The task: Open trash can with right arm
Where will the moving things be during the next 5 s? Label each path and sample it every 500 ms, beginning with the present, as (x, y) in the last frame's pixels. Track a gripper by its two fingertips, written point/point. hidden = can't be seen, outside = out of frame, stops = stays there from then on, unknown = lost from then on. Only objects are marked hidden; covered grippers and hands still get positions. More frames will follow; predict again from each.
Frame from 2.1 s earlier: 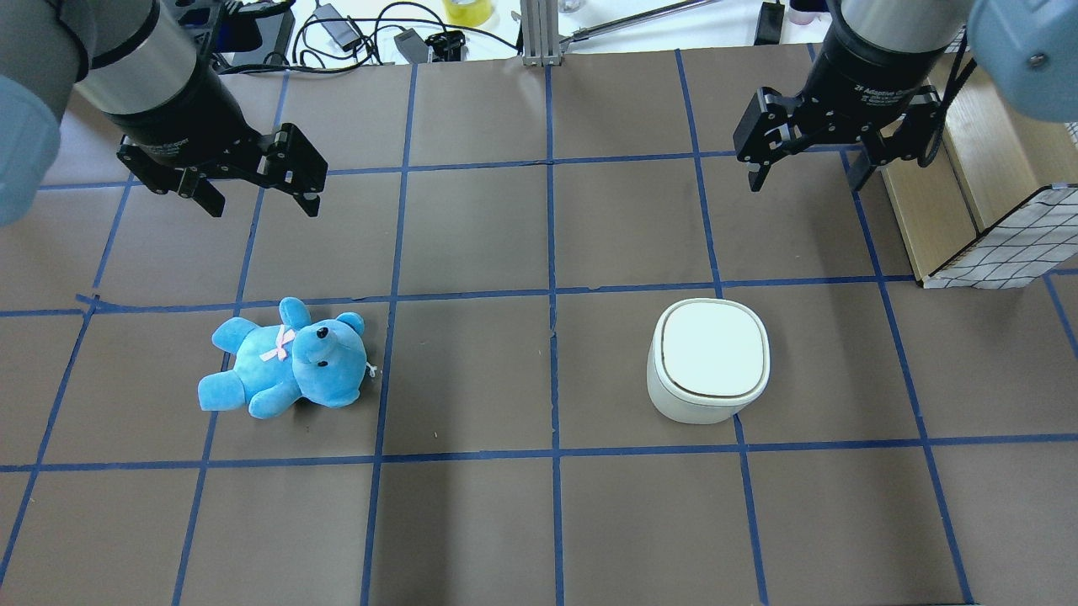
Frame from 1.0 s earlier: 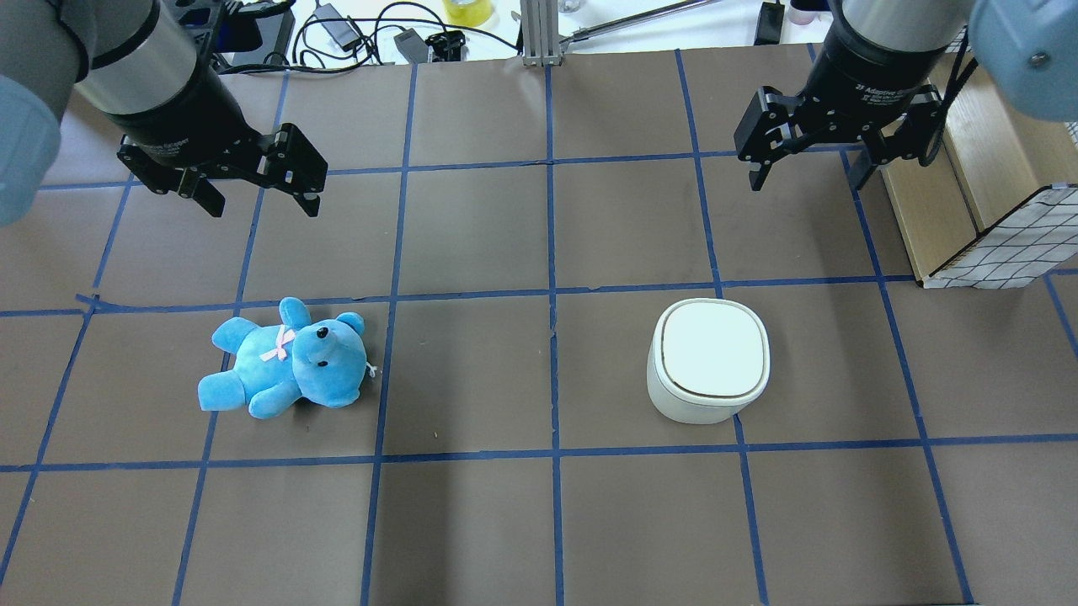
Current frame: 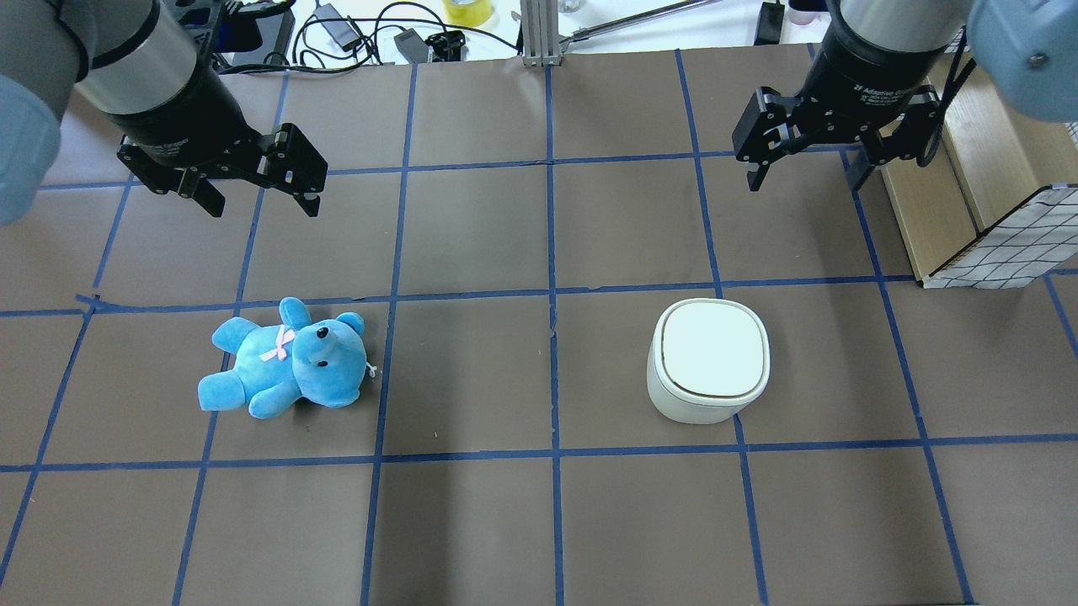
robot's right gripper: (756, 183)/(848, 183) (753, 184)/(845, 185) (724, 226)/(797, 230) (723, 289)/(726, 290) (719, 309)/(719, 309) (737, 329)/(737, 329) (738, 346)/(738, 346) (736, 351)/(736, 351) (743, 337)/(743, 337) (760, 300)/(761, 300) (780, 254)/(781, 254)

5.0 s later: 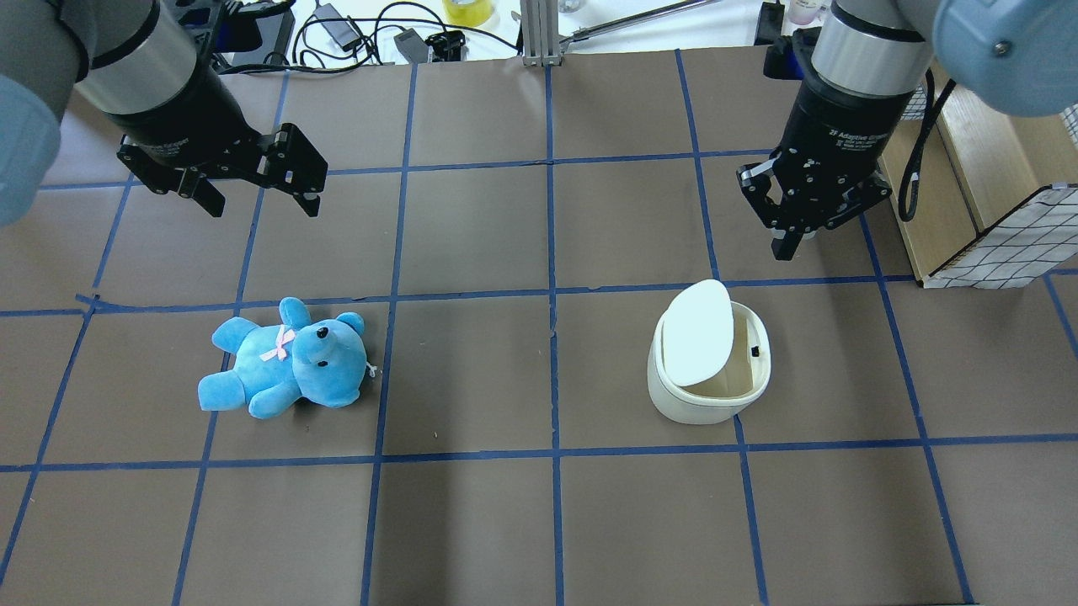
robot's right gripper: (780, 253)/(781, 253) (771, 178)/(827, 178) (767, 152)/(854, 149) (749, 163)/(838, 160) (754, 163)/(846, 159) (747, 167)/(838, 165) (740, 169)/(831, 169) (738, 170)/(828, 170) (744, 173)/(834, 172) stops

